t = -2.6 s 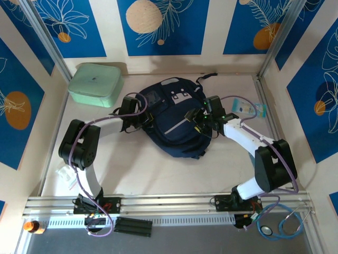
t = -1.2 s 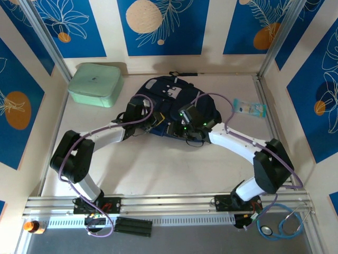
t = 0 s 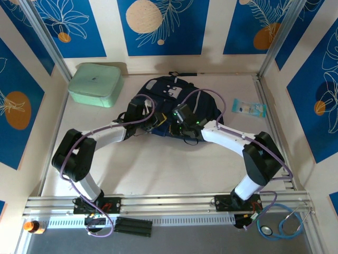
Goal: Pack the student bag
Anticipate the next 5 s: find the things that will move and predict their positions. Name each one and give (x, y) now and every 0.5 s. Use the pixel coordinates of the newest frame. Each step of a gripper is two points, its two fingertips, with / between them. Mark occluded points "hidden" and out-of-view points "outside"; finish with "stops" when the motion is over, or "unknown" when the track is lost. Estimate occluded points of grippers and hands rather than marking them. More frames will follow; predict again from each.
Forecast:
navy blue backpack: (177, 108) (177, 109) (177, 109) (177, 109) (177, 109) (176, 108) (175, 108) (166, 106) (164, 106) (162, 107) (161, 107)
robot's left gripper: (165, 119)/(165, 119) (165, 120)/(165, 120) (164, 120)/(164, 120) (163, 120)/(163, 120) (162, 120)/(162, 120) (162, 119)/(162, 119) (159, 118)/(160, 118) (140, 120)/(146, 115) (148, 119)/(150, 114) (147, 119)/(148, 117) (145, 122)/(146, 119)
robot's right gripper: (174, 129)/(176, 129) (175, 127)/(176, 127) (183, 132)/(183, 132) (194, 137)/(194, 137) (191, 136)/(193, 137) (191, 136)/(192, 136) (199, 133)/(199, 133) (176, 126)/(177, 126) (161, 126)/(162, 126) stops

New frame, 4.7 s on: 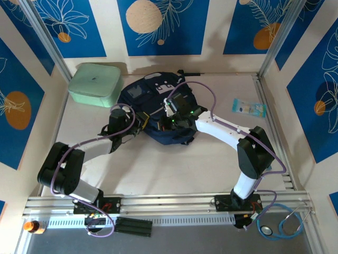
navy blue backpack: (161, 107) (161, 107) (161, 107) (168, 109) (176, 111) (173, 111) stops
robot's left gripper: (147, 120)/(148, 117) (146, 122)/(147, 119) (149, 120)/(149, 120) (150, 120)/(150, 120) (147, 112)/(151, 109) (132, 123)/(140, 117) (144, 124)/(146, 118) (145, 124)/(146, 121) (148, 123)/(148, 123) stops
robot's right gripper: (161, 126)/(161, 126) (160, 127)/(160, 127) (167, 129)/(168, 129) (193, 120)/(193, 120) (187, 131)/(188, 131) (160, 131)/(160, 131) (157, 131)/(157, 131) (156, 132)/(157, 132) (160, 133)/(160, 133) (180, 134)/(180, 134) (193, 124)/(194, 124)

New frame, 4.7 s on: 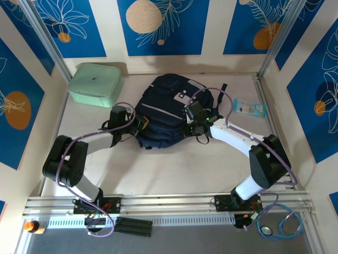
robot's left gripper: (147, 121)/(147, 121) (148, 121)/(148, 121) (146, 123)/(147, 121) (143, 124)/(148, 118) (155, 125)/(160, 119) (159, 123)/(163, 118) (160, 120)/(164, 115) stops
robot's right gripper: (187, 130)/(188, 130) (198, 119)/(199, 119) (196, 114)/(206, 116) (180, 111)/(191, 114) (177, 111)/(188, 114) (175, 119)/(186, 120) (175, 129)/(185, 129) (182, 127)/(186, 127) (184, 127)/(188, 127) (182, 126)/(185, 126) (181, 126)/(184, 127)

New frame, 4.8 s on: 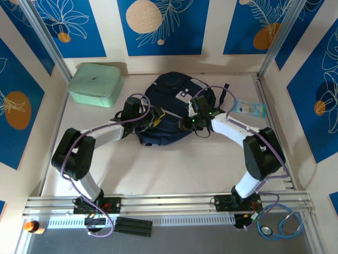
navy blue backpack: (174, 108) (174, 107) (174, 107) (174, 107) (174, 107) (174, 107) (174, 107) (174, 108) (175, 111) (176, 114) (177, 115)
robot's left gripper: (161, 120)/(165, 114) (161, 119)/(165, 114) (161, 119)/(165, 113) (161, 119)/(165, 114) (160, 122)/(166, 118) (170, 129)/(176, 129) (172, 128)/(176, 129) (174, 130)/(174, 130) (182, 128)/(182, 128) (190, 132)/(190, 132) (174, 132)/(174, 132)
robot's right gripper: (181, 125)/(184, 126) (181, 127)/(181, 127) (179, 131)/(179, 131) (170, 134)/(172, 134) (189, 120)/(196, 122) (194, 116)/(203, 123) (194, 115)/(203, 123) (194, 115)/(203, 122) (197, 116)/(201, 122) (193, 120)/(195, 122) (196, 121)/(197, 122)

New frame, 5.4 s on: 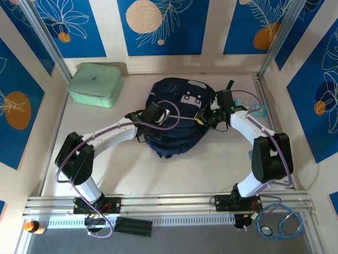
small blue notebook: (258, 160) (258, 160) (258, 160) (258, 160) (258, 160) (258, 160) (258, 160) (258, 160) (251, 157) (243, 154) (235, 151)
robot's left gripper: (159, 130)/(159, 130) (172, 136)/(172, 136) (183, 138)/(184, 138) (183, 138)/(183, 138) (174, 141)/(174, 141) (160, 133)/(160, 133) (145, 123)/(153, 125) (131, 114)/(150, 117) (132, 112)/(150, 114) (133, 113)/(151, 115) (137, 114)/(155, 115)
robot's right gripper: (197, 118)/(197, 119) (200, 111)/(205, 116) (198, 124)/(204, 131) (199, 127)/(200, 128) (203, 125)/(203, 126) (201, 123)/(201, 124) (196, 116)/(206, 123) (237, 130)/(248, 141) (256, 143)/(263, 157) (250, 143)/(254, 158) (226, 133)/(235, 145)

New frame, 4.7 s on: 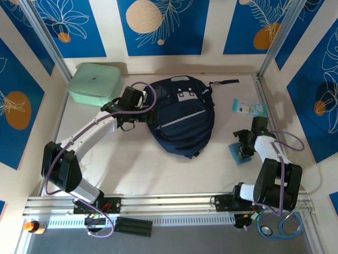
small blue notebook: (240, 153) (232, 149) (224, 147) (220, 146) (221, 146) (227, 144) (226, 136) (222, 125) (219, 123) (214, 120) (208, 118)
robot's left gripper: (135, 114)/(153, 115) (138, 116)/(156, 117) (140, 116)/(157, 117) (140, 116)/(157, 117) (139, 117)/(156, 118) (138, 117)/(156, 118) (143, 115)/(160, 118) (177, 118)/(185, 128) (181, 123)/(187, 132) (183, 121)/(183, 121) (188, 107)/(188, 107)
robot's right gripper: (236, 139)/(241, 153) (229, 137)/(240, 149) (222, 143)/(233, 153) (214, 142)/(225, 145) (212, 146)/(224, 146) (221, 143)/(228, 145) (224, 137)/(226, 138) (223, 124)/(224, 125) (220, 122)/(221, 123) (216, 120)/(217, 120) (206, 112)/(206, 112)

